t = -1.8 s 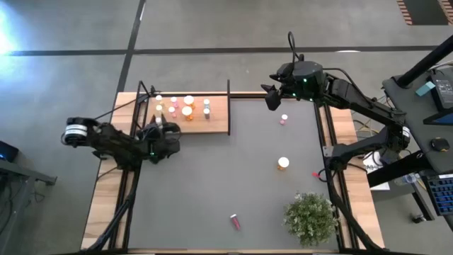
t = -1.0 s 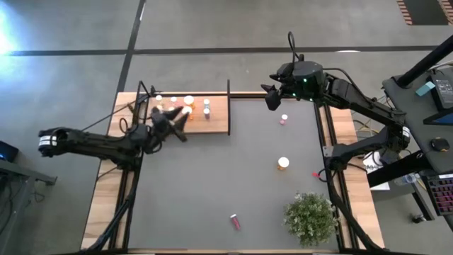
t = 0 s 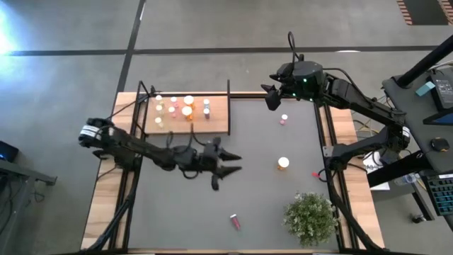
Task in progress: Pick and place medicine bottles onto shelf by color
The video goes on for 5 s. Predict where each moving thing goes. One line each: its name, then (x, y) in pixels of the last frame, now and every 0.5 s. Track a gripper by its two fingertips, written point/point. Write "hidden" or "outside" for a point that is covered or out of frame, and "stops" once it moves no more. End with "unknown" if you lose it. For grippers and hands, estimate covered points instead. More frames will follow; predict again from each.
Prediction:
robot's left gripper: (241, 157)/(241, 165) (264, 175)/(265, 184) (272, 167)/(274, 175) (259, 146)/(261, 155) (224, 113)/(226, 122) (192, 83)/(197, 92) (186, 79)/(191, 86) (194, 82)/(200, 89) (180, 83)/(186, 90) (163, 82)/(169, 89) (163, 89)/(168, 95)
robot's right gripper: (262, 85)/(270, 77) (262, 85)/(269, 77) (262, 85)/(269, 77) (262, 85)/(269, 77) (258, 78)/(266, 70) (254, 63)/(262, 56) (249, 61)/(256, 58) (241, 82)/(249, 78) (276, 97)/(285, 92) (284, 106)/(294, 103) (281, 112)/(290, 107)

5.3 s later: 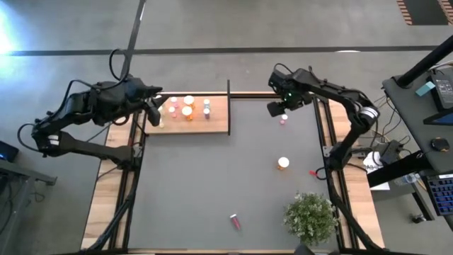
robot's right gripper: (281, 113)/(290, 110) (278, 116)/(286, 114) (280, 120)/(287, 118) (281, 120)/(285, 119) (269, 129)/(273, 127) (241, 144)/(245, 141) (214, 149)/(217, 146) (207, 151)/(210, 148) (209, 154)/(211, 150) (210, 151)/(212, 146) (210, 151)/(212, 146)

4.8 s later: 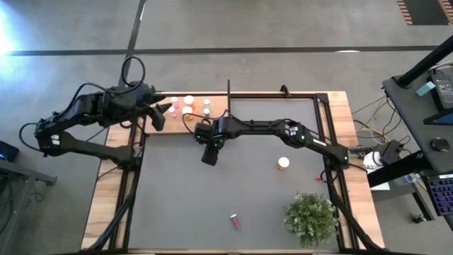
robot's right gripper: (210, 151)/(212, 146) (210, 152)/(212, 146) (217, 150)/(221, 143) (239, 151)/(242, 142) (280, 162)/(283, 154) (286, 163)/(293, 158) (284, 169)/(295, 162) (275, 166)/(287, 159) (277, 169)/(287, 161) (276, 168)/(283, 162) (261, 164)/(268, 159)

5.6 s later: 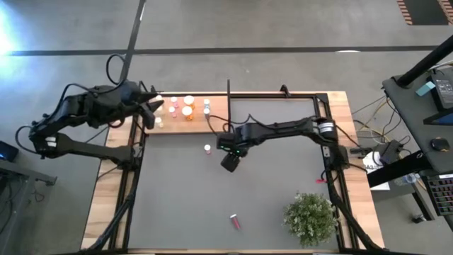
robot's left gripper: (158, 94)/(164, 100) (155, 94)/(160, 99) (155, 95)/(160, 101) (152, 94)/(157, 100) (153, 95)/(158, 101) (157, 102)/(161, 108) (157, 106)/(160, 112) stops
robot's right gripper: (233, 159)/(238, 152) (226, 157)/(230, 149) (223, 155)/(228, 146) (232, 151)/(239, 140) (251, 184)/(261, 174) (233, 212)/(244, 205) (226, 213)/(236, 208) (226, 223)/(237, 218) (231, 224)/(241, 219) (232, 223)/(239, 219) (230, 217)/(234, 214)

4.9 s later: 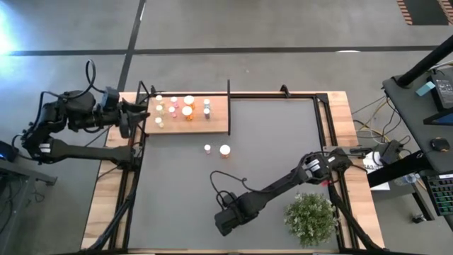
dark red bottle with white cap: hidden hidden hidden hidden (201, 132) (197, 145) (210, 161) (218, 163) (218, 165) (216, 167) (213, 167)
robot's right gripper: (233, 220)/(236, 217) (215, 177)/(218, 174) (218, 155)/(221, 151) (225, 135)/(227, 131) (198, 133)/(201, 129) (195, 145)/(197, 141) (208, 161)/(209, 157) (217, 164)/(218, 160) (216, 165)/(217, 161) (213, 167)/(215, 163) (212, 168)/(213, 164)

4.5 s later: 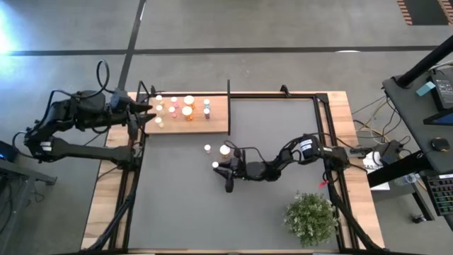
dark red bottle with white cap: (216, 167) (213, 167) (211, 167) (210, 169) (211, 171) (214, 174) (218, 178) (219, 178) (219, 178) hidden hidden
robot's right gripper: (213, 167)/(215, 163) (212, 168)/(213, 164) (208, 167)/(209, 163) (207, 168)/(208, 163) (206, 172)/(208, 163) (223, 164)/(226, 155) (229, 172)/(232, 163) (229, 176)/(225, 168) (226, 176)/(219, 171) (221, 176)/(212, 174) (219, 178)/(213, 176)

